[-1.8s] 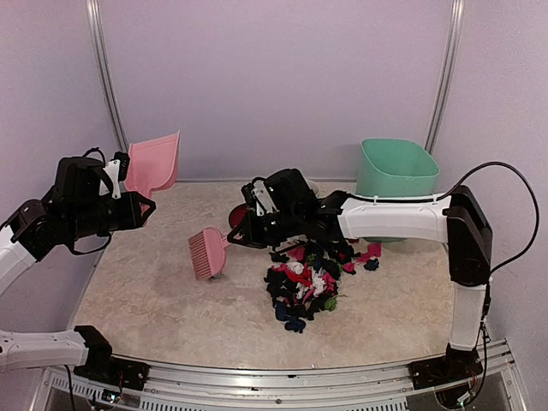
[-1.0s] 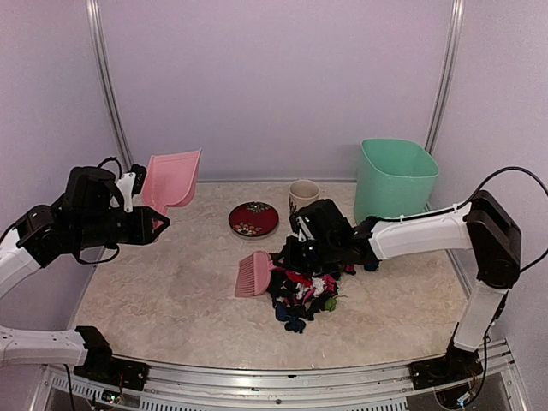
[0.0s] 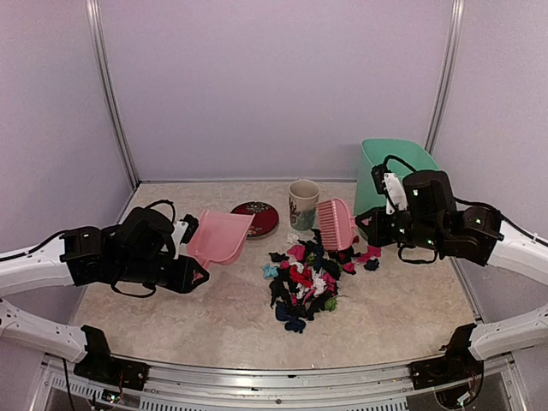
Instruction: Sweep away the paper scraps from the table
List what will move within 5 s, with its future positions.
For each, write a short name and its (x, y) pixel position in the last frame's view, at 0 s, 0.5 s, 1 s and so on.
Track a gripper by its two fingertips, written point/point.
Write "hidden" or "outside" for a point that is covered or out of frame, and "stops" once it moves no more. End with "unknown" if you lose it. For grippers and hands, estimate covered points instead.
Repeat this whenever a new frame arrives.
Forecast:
pink dustpan: (219, 239) (251, 311) (255, 342) (257, 342) (258, 341) (265, 334) (272, 326) (278, 318) (280, 305) (288, 287) (316, 255)
pink hand brush: (337, 224) (371, 222) (373, 232) (367, 228) (360, 224) (343, 241) (325, 269) (315, 279) (332, 251) (355, 226) (372, 233)
pile of colourful paper scraps: (312, 276) (312, 276) (312, 276) (311, 276) (309, 276) (308, 278) (306, 285) (304, 287) (305, 281) (307, 276) (308, 278)
clump of mostly navy scraps: (290, 312) (290, 312) (290, 312) (290, 312) (290, 312) (290, 312) (276, 318) (270, 316) (269, 304) (275, 286) (303, 254)
robot's left gripper: (199, 274)/(206, 276) (218, 338)/(225, 343) (218, 362)/(223, 369) (218, 365)/(223, 371) (219, 355)/(225, 361) (227, 347)/(232, 353) (236, 343)/(242, 349) (244, 336)/(249, 342) (244, 326)/(250, 332) (248, 311)/(254, 317) (259, 291)/(266, 297)
robot's right gripper: (358, 219)/(360, 219) (383, 220)/(385, 218) (384, 233)/(386, 231) (365, 242)/(366, 240) (364, 214)/(366, 212) (346, 231)/(348, 229) (333, 264)/(334, 262) (322, 272)/(323, 270) (341, 241)/(343, 239) (380, 213)/(382, 211) (392, 223)/(394, 222)

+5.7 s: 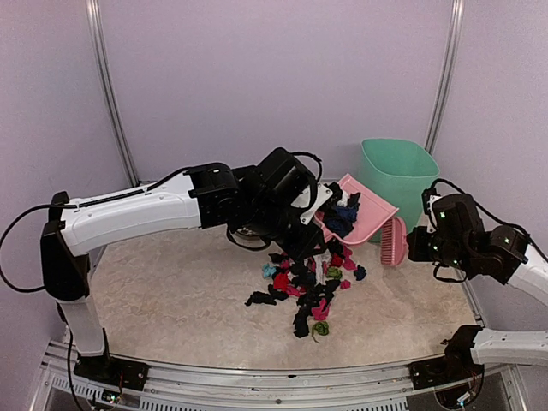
pink dustpan: (354, 212) (379, 194) (362, 201) (314, 241) (293, 269) (265, 263) (251, 269) (248, 275) stops
pink hand brush: (396, 241) (392, 247) (393, 242) (374, 246) (366, 247) (334, 240) (320, 243) (318, 248) (320, 245) (309, 251) (283, 282)
clump of mostly navy scraps: (341, 211) (367, 193) (349, 200) (300, 241) (280, 266) (254, 262) (240, 268) (238, 274) stops
robot's left gripper: (316, 244)/(323, 250) (348, 219)/(354, 224) (325, 231)/(331, 236) (272, 276)/(277, 281) (259, 292)/(265, 297) (238, 290)/(244, 294) (221, 293)/(228, 296) (221, 297)/(231, 302) (216, 272)/(238, 279) (188, 210)/(220, 210) (170, 208)/(202, 205)
robot's right gripper: (410, 237)/(412, 237) (408, 244)/(410, 245) (409, 238)/(411, 238) (391, 240)/(393, 239) (383, 241)/(386, 240) (358, 234)/(360, 233) (345, 235)/(346, 234) (343, 241)/(345, 241) (345, 240)/(346, 240) (338, 244)/(339, 244) (299, 282)/(300, 282)

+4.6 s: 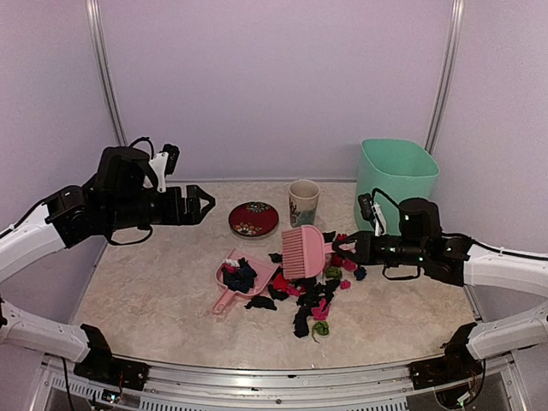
pink hand brush: (307, 252) (281, 286) (274, 303) (278, 306) stops
green waste bin: (395, 188) (395, 188) (395, 188) (395, 188) (395, 188) (395, 188) (395, 188) (392, 180) (386, 164) (339, 148) (277, 157)
robot's left gripper: (181, 204)/(214, 202) (171, 210)/(202, 207) (174, 215)/(205, 213) (178, 219)/(210, 218) (174, 216)/(206, 215) (166, 211)/(200, 211) (163, 210)/(196, 210) (161, 209)/(194, 210) (156, 206)/(189, 205) (139, 181)/(171, 175) (109, 143)/(136, 126)
robot's right gripper: (333, 246)/(335, 246) (297, 285)/(298, 285) (302, 277)/(313, 276) (361, 209)/(380, 209) (417, 153)/(437, 154) (433, 151)/(449, 154) (425, 161)/(434, 163) (427, 161)/(428, 161) (427, 138)/(428, 138) (386, 109)/(387, 109) (304, 123)/(304, 123)

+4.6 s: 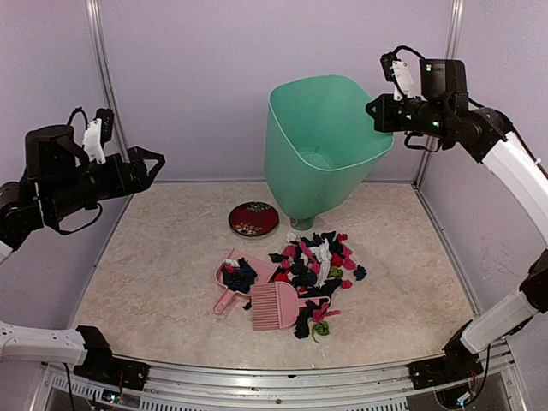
green waste bin: (322, 144) (260, 162) (213, 183) (196, 199) (191, 201) (185, 200) stops
robot's left gripper: (131, 168)/(163, 159) (110, 145)/(139, 129) (116, 172)/(151, 160) (109, 187)/(145, 176) (108, 188)/(145, 178) (112, 195)/(149, 187) (116, 196)/(154, 189) (132, 193)/(168, 187) (145, 190)/(179, 185) (152, 192)/(185, 187) (153, 193)/(187, 188)
robot's right gripper: (368, 108)/(368, 108) (284, 128)/(284, 128) (248, 141)/(249, 141) (227, 167)/(227, 167) (226, 169)/(226, 169) (218, 161)/(226, 160) (229, 159)/(240, 157) (294, 196)/(303, 192) (334, 282)/(340, 280) (327, 300)/(334, 301) (321, 300)/(326, 302)

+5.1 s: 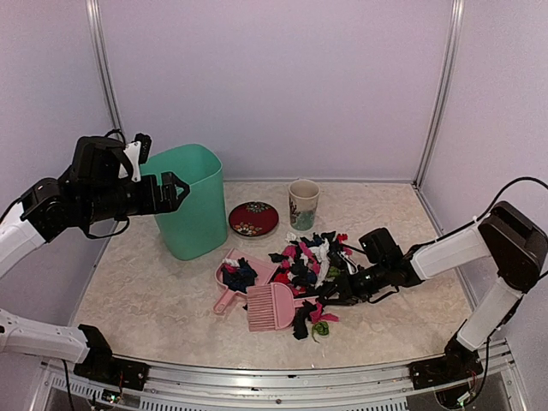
pink hand brush: (275, 307) (285, 291) (287, 256) (277, 234) (267, 228) (264, 231) (260, 227) (260, 226) (261, 227) (265, 225) (271, 222)
robot's left gripper: (154, 194)/(188, 189) (161, 195)/(194, 190) (184, 217)/(211, 213) (220, 231)/(236, 224) (253, 230)/(254, 227) (257, 233)/(257, 233) (251, 225)/(251, 225) stops
robot's right gripper: (321, 300)/(323, 301) (329, 278)/(330, 278) (339, 250)/(339, 250) (339, 228)/(339, 228) (332, 226)/(332, 226) (331, 231)/(331, 231) (334, 231)/(334, 229) (314, 229)/(310, 227) (308, 223)/(304, 222) stops

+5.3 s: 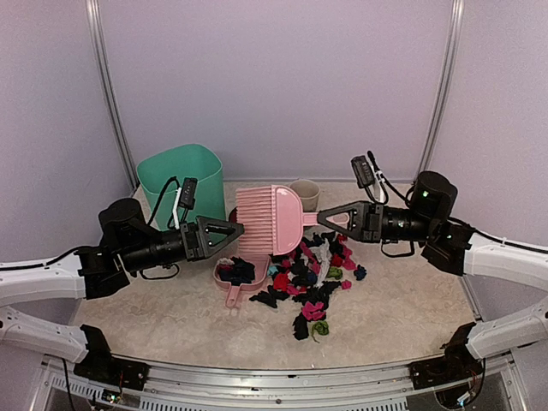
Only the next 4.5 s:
pink dustpan: (241, 276) (241, 276) (241, 276) (241, 276) (241, 276) (246, 276) (245, 273) (241, 252) (234, 199) (221, 157)
pink hand brush: (275, 220) (289, 224) (302, 229) (304, 233) (305, 237) (306, 238) (308, 238) (318, 229) (326, 222) (331, 217)
clump of mostly navy scraps: (236, 271) (236, 271) (236, 271) (236, 271) (236, 271) (241, 270) (243, 267) (238, 246) (229, 194) (216, 152)
robot's left gripper: (233, 234)/(242, 228) (209, 284)/(240, 282) (210, 301)/(243, 305) (217, 291)/(245, 295) (224, 295)/(248, 298) (230, 297)/(246, 299) (231, 297)/(239, 298) (221, 278)/(230, 279) (214, 234)/(222, 235) (194, 180)/(202, 180)
robot's right gripper: (318, 217)/(318, 217) (337, 221)/(338, 220) (338, 226)/(339, 226) (339, 230)/(340, 230) (339, 232)/(340, 232) (340, 235)/(341, 235) (340, 235)/(341, 235) (349, 229)/(350, 229) (361, 218)/(362, 217) (361, 217)/(362, 217)

